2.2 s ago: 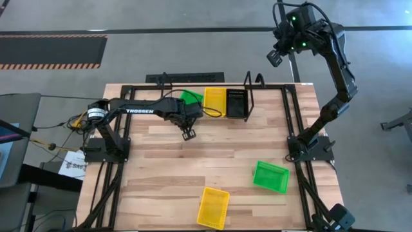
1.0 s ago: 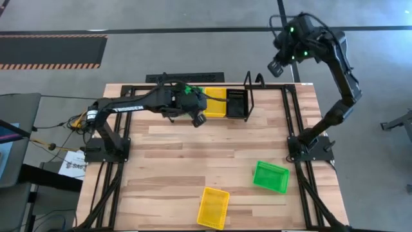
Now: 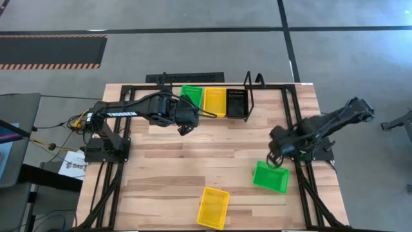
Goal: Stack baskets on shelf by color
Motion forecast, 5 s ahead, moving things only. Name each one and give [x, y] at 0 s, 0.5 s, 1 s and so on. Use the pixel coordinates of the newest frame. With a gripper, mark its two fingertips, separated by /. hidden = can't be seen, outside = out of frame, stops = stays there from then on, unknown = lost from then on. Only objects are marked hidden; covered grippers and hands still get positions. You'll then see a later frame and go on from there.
green plastic basket: [271, 177] [271, 177] [271, 177] [271, 177] [267, 177] [254, 171] [236, 152] [228, 144] [232, 130] [246, 96] [263, 80]
robot's left gripper: [181, 108]/[181, 108] [186, 110]/[186, 110] [188, 110]/[188, 110] [188, 110]/[188, 110] [188, 110]/[188, 110] [188, 110]/[188, 110] [188, 111]/[188, 111] [190, 111]/[190, 111] [191, 110]/[191, 110] [200, 99]/[200, 99] [187, 108]/[187, 108]
robot's right gripper: [279, 153]/[279, 153] [274, 159]/[276, 156] [265, 164]/[270, 157] [264, 169]/[268, 161] [269, 170]/[272, 165] [251, 161]/[251, 161] [233, 140]/[233, 140] [230, 143]/[232, 142] [226, 128]/[226, 128] [250, 85]/[251, 85] [282, 72]/[282, 72]

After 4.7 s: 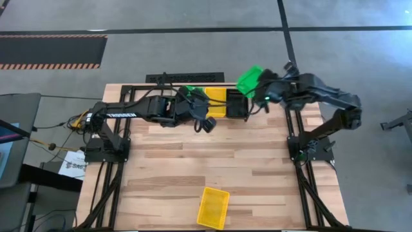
green plastic basket: [252, 82] [271, 79] [255, 82] [241, 80] [236, 75] [238, 76] [239, 74] [238, 73] [233, 77] [236, 78] [229, 81]
robot's left gripper: [209, 104]/[209, 104] [197, 112]/[197, 112] [204, 110]/[204, 110] [209, 104]/[210, 107] [231, 100]/[234, 105] [236, 98]/[239, 104] [228, 82]/[233, 87] [226, 81]/[232, 86] [228, 78]/[229, 79] stops
robot's right gripper: [265, 76]/[265, 76] [284, 71]/[284, 71] [269, 75]/[269, 75] [256, 78]/[256, 78] [246, 67]/[246, 67] [260, 66]/[261, 66] [264, 65]/[264, 65] [249, 68]/[249, 68] [243, 75]/[244, 75] [243, 86]/[248, 79] [259, 73]/[273, 61]

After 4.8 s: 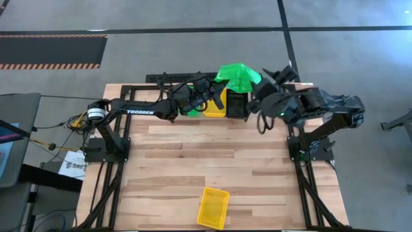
green plastic basket: [238, 78] [215, 85] [191, 92] [182, 101] [184, 104] [185, 94] [189, 97] [189, 98] [190, 101] stops
robot's left gripper: [229, 78]/[229, 78] [224, 74]/[224, 74] [190, 88]/[190, 88] [174, 98]/[174, 98] [178, 94]/[178, 94] [179, 87]/[179, 87] [182, 92]/[182, 92] [181, 92]/[181, 92] [182, 95]/[182, 95] [180, 93]/[181, 94] [180, 89]/[185, 91]
robot's right gripper: [254, 77]/[266, 65] [270, 72]/[285, 60] [273, 87]/[283, 77] [275, 88]/[277, 86] [267, 101]/[268, 100] [264, 103]/[265, 103] stops

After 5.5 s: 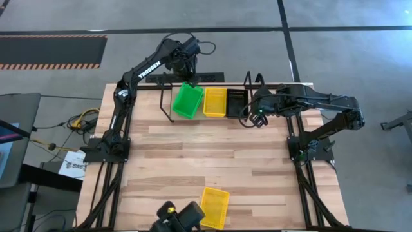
robot's left gripper: [186, 80]/[189, 83] [189, 84]/[189, 84] [188, 88]/[188, 88] [191, 98]/[191, 98] [191, 127]/[191, 127] [191, 137]/[191, 137] [177, 123]/[177, 123] [182, 120]/[182, 120] [193, 116]/[193, 116] [190, 124]/[190, 124] [190, 153]/[190, 153]
robot's right gripper: [260, 104]/[261, 103] [260, 104]/[261, 104] [261, 104]/[261, 104] [262, 104]/[262, 104] [263, 104]/[263, 104] [265, 102]/[265, 102] [266, 101]/[266, 101] [266, 102]/[266, 101] [265, 102]/[265, 101] [266, 101]/[266, 101] [273, 90]/[273, 90]

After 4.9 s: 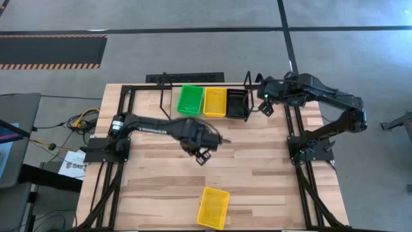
yellow plastic basket: [213, 208] [213, 208] [213, 208] [213, 208] [215, 193] [218, 140] [218, 97] [216, 94] [216, 99] stops
robot's left gripper: [191, 148]/[191, 148] [198, 177]/[198, 177] [199, 190]/[203, 192] [200, 197]/[208, 199] [207, 184]/[207, 184] [207, 115]/[207, 115] [210, 83]/[210, 83] [209, 85]/[209, 85] [207, 92]/[207, 92] [206, 91]/[206, 91] [211, 85]/[215, 86]
robot's right gripper: [271, 93]/[271, 93] [278, 80]/[278, 80] [274, 76]/[274, 76] stops

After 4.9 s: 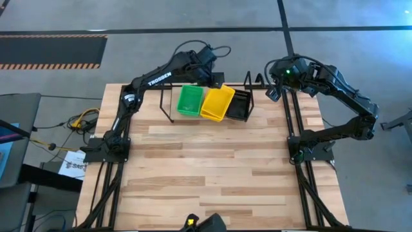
robot's left gripper: [212, 87]/[215, 88] [209, 85]/[213, 87] [220, 78]/[222, 78] [223, 86]/[223, 86] [222, 87]/[222, 87] [224, 86]/[224, 86] [226, 82]/[226, 82] [220, 81]/[220, 81] [218, 97]/[218, 97] [220, 102]/[220, 102] [202, 87]/[202, 87]
robot's right gripper: [272, 75]/[272, 74] [272, 75]/[272, 74] [272, 75]/[272, 74] [272, 75]/[272, 74] [272, 75]/[272, 74] [272, 75]/[272, 74] [272, 76]/[272, 75] [272, 76]/[273, 76] [269, 80]/[269, 79] [278, 81]/[278, 81] [274, 110]/[274, 110]

